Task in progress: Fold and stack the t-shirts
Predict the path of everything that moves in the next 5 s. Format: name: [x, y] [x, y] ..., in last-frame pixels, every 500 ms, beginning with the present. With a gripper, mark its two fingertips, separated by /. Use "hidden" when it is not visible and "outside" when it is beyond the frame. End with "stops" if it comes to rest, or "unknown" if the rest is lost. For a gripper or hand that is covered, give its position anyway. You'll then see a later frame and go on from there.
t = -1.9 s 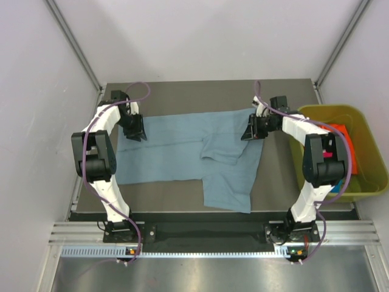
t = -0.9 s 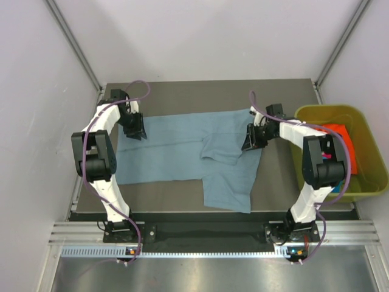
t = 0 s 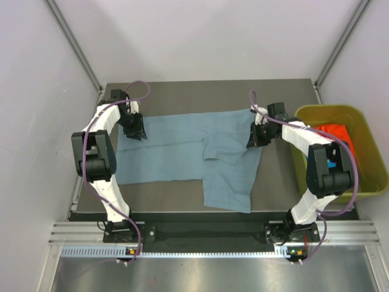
robot's left gripper: [141, 139]/[146, 138] [141, 139]/[146, 138] [141, 139]/[146, 138] [141, 139]/[146, 138] [141, 139]/[146, 138] [141, 139]/[146, 138] [142, 139]/[146, 138] [141, 139]/[147, 138] [138, 135]/[147, 132] [133, 135]/[143, 132] [133, 131]/[142, 129]
robot's right gripper: [247, 147]/[247, 147] [245, 146]/[252, 144] [233, 166]/[236, 162] [233, 164]/[235, 161] [235, 164]/[237, 161] [236, 163]/[237, 163] [238, 158]/[238, 158] [240, 169]/[243, 164] [238, 164]/[242, 157] [235, 137]/[241, 136] [233, 135]/[241, 136]

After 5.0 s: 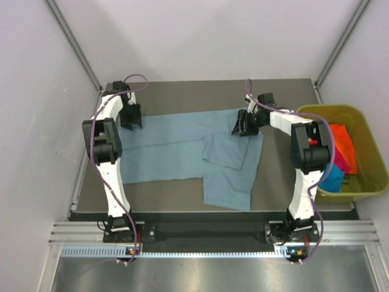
grey-blue t-shirt: [196, 153] [196, 149] [196, 148] [195, 148] [195, 148] [197, 143] [198, 139] stops
robot's left gripper: [133, 130]/[142, 128] [134, 120]/[144, 119] [131, 114]/[142, 114] [109, 121]/[120, 118] [121, 122]/[123, 121] [127, 114]/[127, 114] [127, 108]/[134, 107] [113, 94]/[125, 92] [122, 126]/[133, 123] [119, 124]/[131, 121] [119, 124]/[130, 121]
robot's right gripper: [233, 134]/[241, 135] [233, 129]/[242, 131] [233, 128]/[242, 131] [233, 128]/[242, 131] [233, 128]/[242, 131] [235, 123]/[244, 125] [236, 121]/[245, 123] [234, 125]/[243, 116] [247, 191]/[245, 176] [246, 198]/[242, 184] [247, 198]/[243, 185]

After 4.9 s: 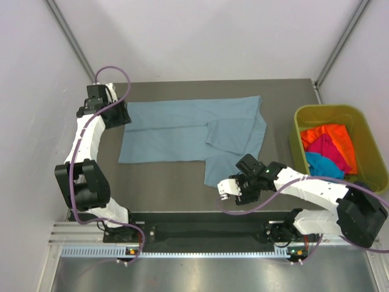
grey-blue t-shirt: [198, 139] [198, 139] [198, 139] [197, 136] [196, 135] [196, 134] [196, 134] [196, 134] [196, 133] [195, 127] [193, 123]
robot's left gripper: [119, 125]/[131, 121] [118, 124]/[129, 120] [115, 130]/[127, 126] [112, 149]/[122, 142] [114, 156]/[121, 149] [115, 158]/[121, 152] [117, 159]/[120, 157] [119, 163]/[122, 160] [121, 161]/[121, 161] [117, 138]/[117, 138] [117, 128]/[117, 128]
robot's right gripper: [247, 198]/[243, 185] [247, 197]/[244, 187] [245, 189]/[245, 189] [236, 166]/[236, 166] [238, 165]/[238, 164] [239, 162]/[239, 162] [238, 162]/[238, 162] [238, 159]/[238, 159] [244, 155]/[244, 155] [245, 133]/[245, 133] [244, 110]/[244, 110]

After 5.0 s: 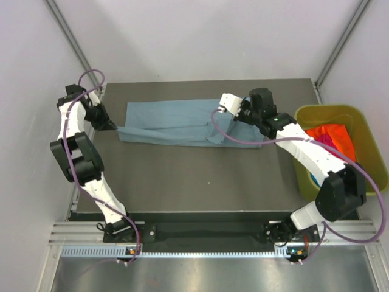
grey-blue t-shirt: [193, 122] [194, 121] [195, 118] [194, 119] [194, 119] [194, 119] [197, 119] [201, 121] [200, 122] stops
robot's left gripper: [117, 128]/[117, 128] [122, 119]/[122, 119] [124, 117]/[124, 117] [114, 115]/[125, 110] [117, 130]/[128, 124] [124, 133]/[126, 132] [128, 140]/[128, 140] [145, 150]/[145, 150] [138, 150]/[138, 150] [120, 134]/[130, 130] [121, 130]/[128, 127]
robot's right gripper: [244, 110]/[244, 110] [240, 95]/[240, 95] [244, 88]/[244, 87] [244, 95]/[252, 86] [239, 114]/[252, 112] [235, 122]/[247, 123] [236, 115]/[248, 115] [233, 105]/[245, 104] [237, 105]/[249, 104] [241, 110]/[254, 109] [241, 112]/[254, 111]

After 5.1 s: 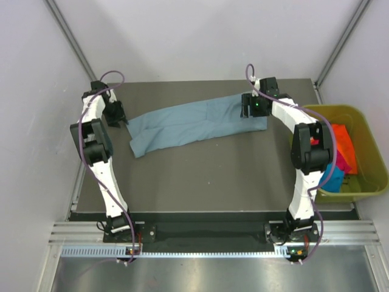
robot's left gripper: [121, 127]/[128, 124] [126, 124]/[126, 124] [125, 119]/[125, 119] [123, 115]/[123, 115] [123, 112]/[127, 110] [135, 138]/[139, 135] [136, 142]/[139, 139] [139, 144]/[142, 143] [145, 151]/[147, 150] [136, 137]/[143, 135] [128, 146]/[135, 143]
robot's right gripper: [241, 117]/[254, 116] [243, 129]/[256, 128] [243, 125]/[256, 124] [243, 123]/[256, 122] [243, 124]/[255, 122] [242, 124]/[255, 122] [242, 124]/[255, 122] [240, 116]/[253, 115] [239, 110]/[251, 110] stops

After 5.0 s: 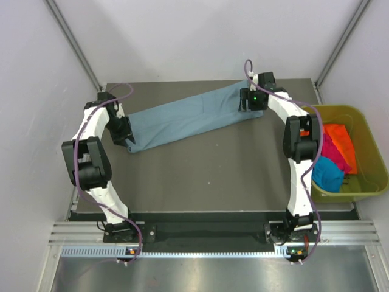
grey-blue t-shirt: [194, 116] [194, 116] [194, 117] [194, 117] [194, 122] [194, 127] [193, 131] [194, 131] [194, 131] [195, 131] [198, 131]
robot's left gripper: [128, 146]/[135, 143] [129, 147]/[136, 144] [127, 150]/[137, 146] [134, 152]/[134, 152] [142, 165]/[142, 165] [155, 175]/[155, 175] [164, 183]/[164, 183] [168, 179]/[168, 179] [169, 178]/[169, 178] [170, 181]/[170, 181] [188, 185]/[188, 185]
robot's right gripper: [240, 111]/[252, 110] [240, 111]/[252, 110] [239, 111]/[252, 110] [238, 111]/[250, 111] [236, 108]/[248, 108] [232, 101]/[244, 102] [227, 98]/[238, 99] [232, 98]/[243, 100] [240, 106]/[250, 109] [239, 109]/[244, 110] [237, 101]/[237, 101]

